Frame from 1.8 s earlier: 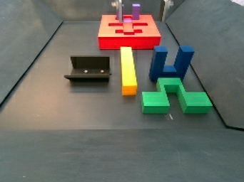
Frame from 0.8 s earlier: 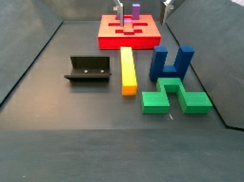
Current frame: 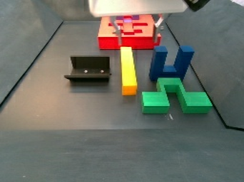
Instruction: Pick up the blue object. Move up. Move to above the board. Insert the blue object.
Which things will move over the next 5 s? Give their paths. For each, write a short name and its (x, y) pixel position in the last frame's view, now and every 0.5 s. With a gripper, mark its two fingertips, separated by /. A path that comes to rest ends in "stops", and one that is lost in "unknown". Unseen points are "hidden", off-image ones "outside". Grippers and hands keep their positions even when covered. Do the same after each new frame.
blue U-shaped block: (171, 64) (171, 64) (171, 64) (171, 64) (171, 64) (171, 64) (172, 64) (172, 63) (172, 62) (173, 61) (173, 59)
gripper: (121, 41)/(153, 40) (129, 42)/(161, 41) (139, 46)/(170, 44) (141, 54)/(171, 51) (142, 58)/(171, 56) (143, 59)/(172, 57) (143, 61)/(172, 59) (143, 59)/(172, 57) (152, 58)/(165, 57) (151, 56)/(164, 56) (153, 55)/(165, 55)

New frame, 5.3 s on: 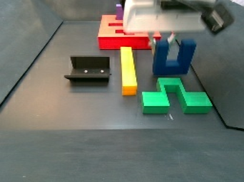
blue U-shaped block: (174, 57) (186, 23) hidden hidden hidden hidden (125, 0) (126, 5) (128, 11) (130, 15) (131, 17)
gripper: (153, 53)/(165, 53) (157, 23)/(172, 22) outside outside outside outside outside outside (111, 6)/(121, 7) (114, 12)/(124, 12) (114, 12)/(124, 12)

